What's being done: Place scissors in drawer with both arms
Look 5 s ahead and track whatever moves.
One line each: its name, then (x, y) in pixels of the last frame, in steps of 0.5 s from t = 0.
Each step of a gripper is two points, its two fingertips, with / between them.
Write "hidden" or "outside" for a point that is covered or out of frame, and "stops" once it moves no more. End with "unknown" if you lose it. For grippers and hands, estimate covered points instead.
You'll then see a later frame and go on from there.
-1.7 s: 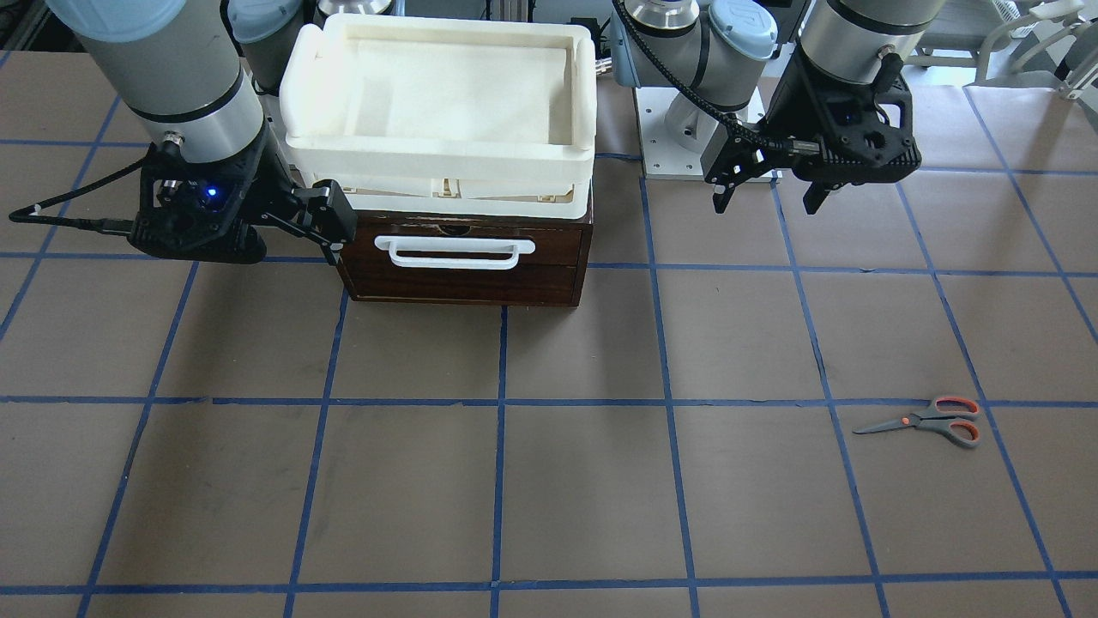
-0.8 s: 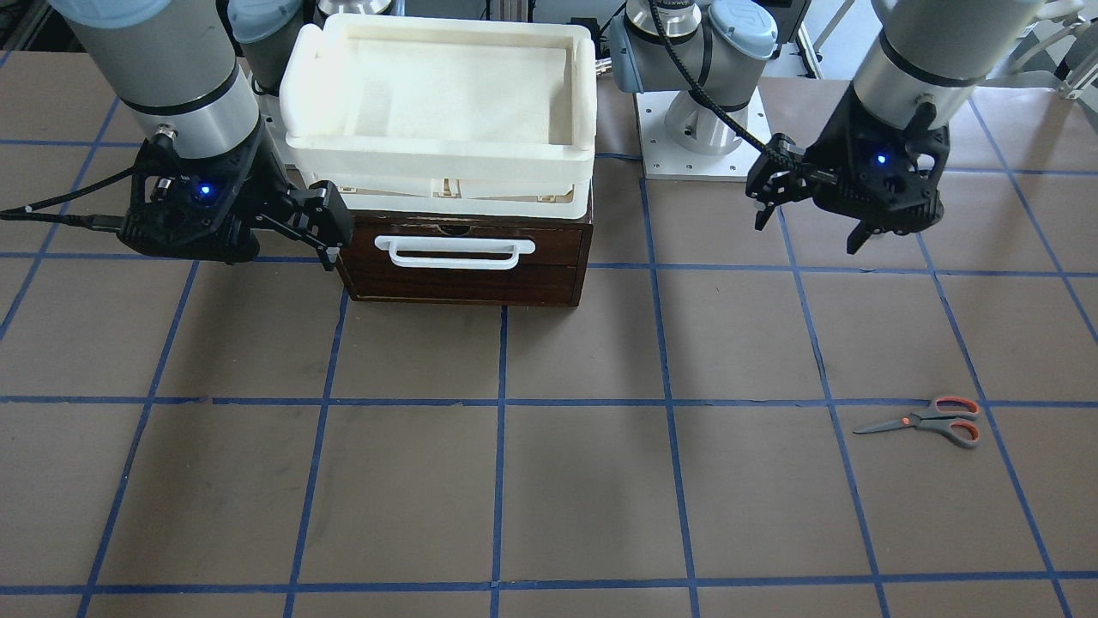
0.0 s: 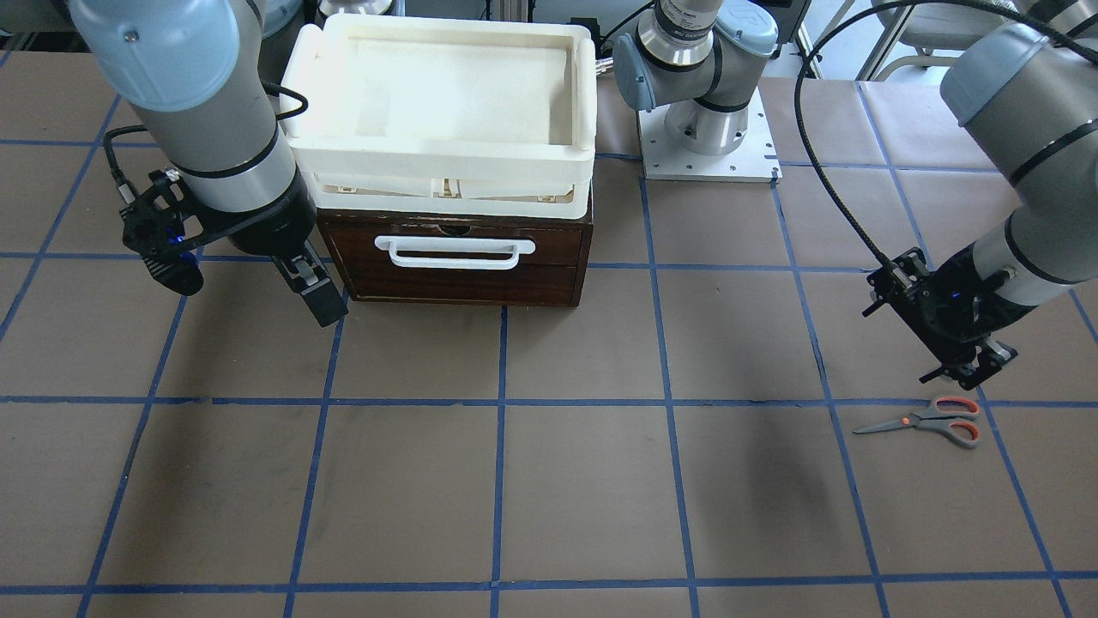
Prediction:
scissors with orange-grey handles: (930, 422) (930, 422) (930, 422) (930, 422) (930, 422) (930, 422) (930, 422) (930, 422) (932, 422) (940, 425) (953, 429)
robot's left gripper: (918, 377)/(867, 318) (928, 418)/(887, 356) (949, 444)/(919, 383) (939, 449)/(924, 390) (930, 447)/(918, 390) (930, 447)/(916, 391) (933, 450)/(918, 399) (924, 446)/(909, 398) (925, 440)/(915, 408) (939, 440)/(931, 419) (947, 441)/(939, 421)
robot's right gripper: (334, 316)/(297, 254) (390, 334)/(378, 264) (430, 337)/(423, 270) (450, 331)/(443, 264) (452, 320)/(447, 254) (453, 318)/(452, 252) (455, 314)/(454, 249) (455, 315)/(454, 250) (456, 320)/(455, 256) stops

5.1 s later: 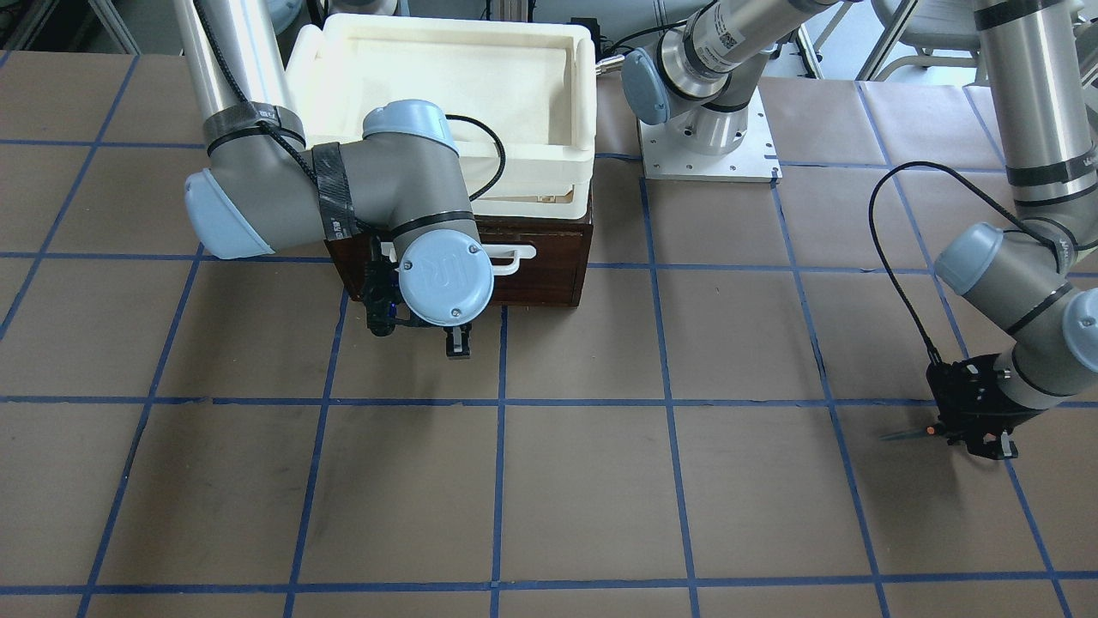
scissors with orange-grey handles: (954, 429) (924, 418) (894, 407) (858, 389) (815, 363) (782, 347) (762, 330) (747, 309) (741, 302) (736, 295) (734, 295)
wooden drawer with white handle: (458, 244) (457, 250) (455, 256) (454, 263) (452, 271) (451, 280) (451, 287) (451, 292) (449, 296) stops
robot's left gripper: (949, 442)/(941, 421) (965, 445)/(955, 423) (919, 433)/(908, 410) (856, 393)/(841, 371) (824, 374)/(809, 350) (781, 359)/(771, 335) (744, 350)/(736, 326) (739, 322)/(732, 297) (739, 311)/(733, 285) (728, 305)/(724, 280) (725, 307)/(722, 281)
robot's right gripper: (458, 329)/(456, 266) (464, 357)/(458, 293) (463, 367)/(454, 303) (463, 379)/(449, 314) (460, 392)/(444, 326) (457, 411)/(442, 344) (459, 424)/(443, 356) (460, 433)/(444, 365) (454, 443)/(437, 374) (451, 452)/(435, 382) (452, 459)/(435, 389)

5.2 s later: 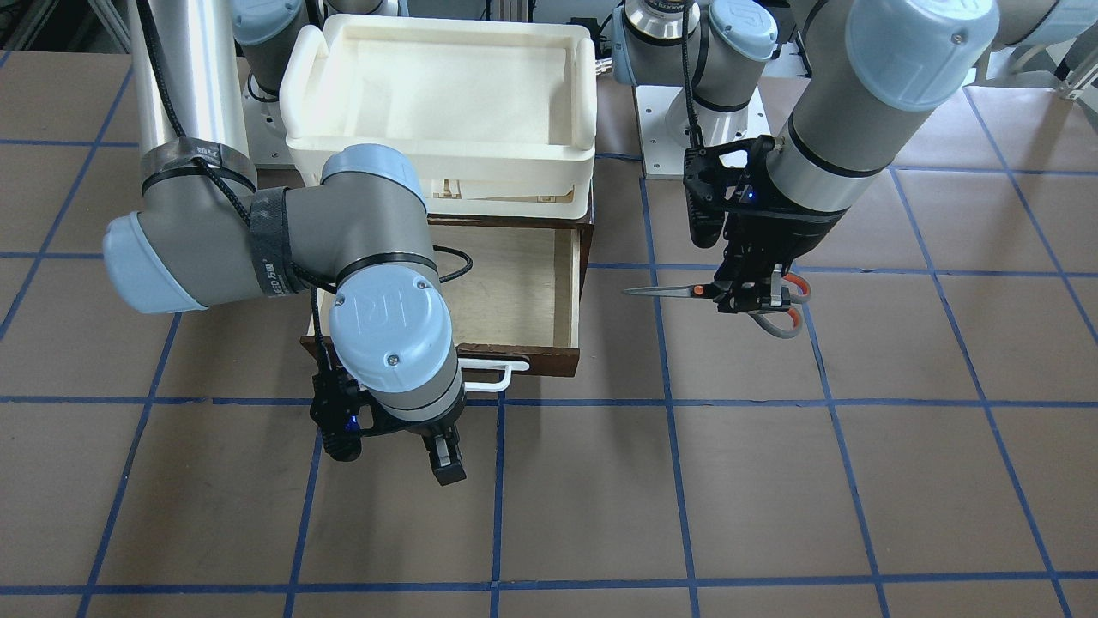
scissors with orange-grey handles: (734, 295) (734, 297) (734, 298) (734, 299) (733, 299) (731, 298) (727, 297) (724, 295) (724, 295) (654, 280) (580, 266)
robot's left gripper: (724, 308)/(721, 282) (728, 310)/(723, 284) (726, 311)/(720, 285) (724, 311)/(719, 285) (723, 310)/(718, 284) (722, 310)/(717, 284) (717, 308)/(712, 282) (715, 308)/(710, 282) (715, 308)/(710, 282) (681, 299)/(677, 273) (563, 272)/(562, 248)
robot's right gripper: (449, 455)/(432, 384) (441, 438)/(428, 367) (442, 438)/(431, 367) (444, 439)/(433, 370) (445, 441)/(434, 372) (446, 446)/(433, 377) (438, 457)/(422, 387) (439, 463)/(422, 393) (426, 438)/(409, 365) (365, 410)/(318, 346) (270, 379)/(185, 342)

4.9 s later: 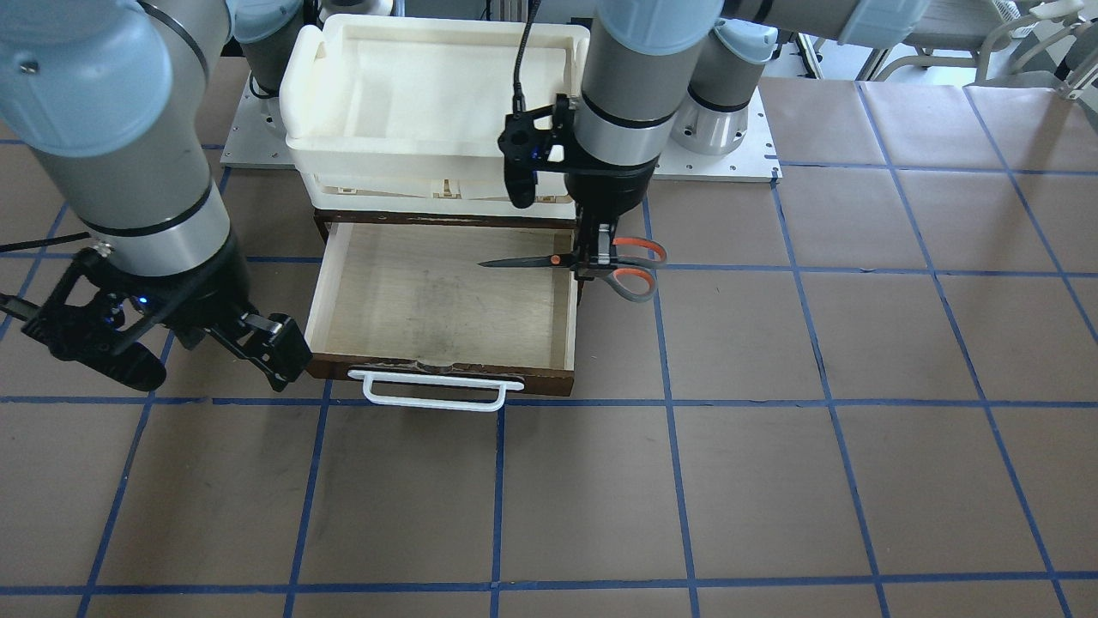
scissors with orange-grey handles: (587, 264) (550, 273) (513, 282) (477, 291) (474, 296) stops
robot's left gripper: (585, 277)/(584, 253) (499, 280)/(501, 257) (476, 293)/(478, 271) (471, 297)/(473, 276) (465, 308)/(467, 287) (466, 307)/(468, 286) (463, 310)/(465, 279) (458, 316)/(462, 270) (473, 313)/(473, 264) (600, 321)/(575, 263) (726, 303)/(670, 246)
robot's right gripper: (287, 382)/(206, 342) (249, 365)/(159, 334) (253, 347)/(153, 330) (288, 342)/(193, 332) (314, 321)/(223, 315) (317, 288)/(228, 281) (302, 284)/(212, 274) (300, 282)/(209, 271) (302, 274)/(212, 263) (307, 269)/(217, 259) (303, 264)/(212, 254)

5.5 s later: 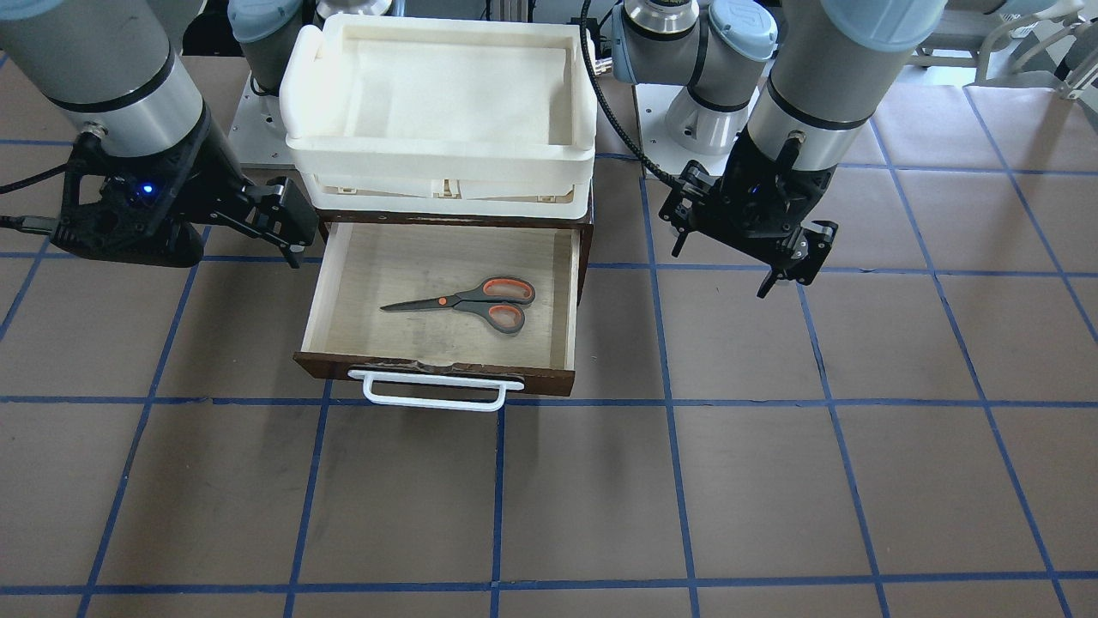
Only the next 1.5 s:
robot's left gripper: (755, 291)/(679, 253) (768, 224)/(683, 215) (769, 205)/(686, 203) (769, 201)/(686, 199)

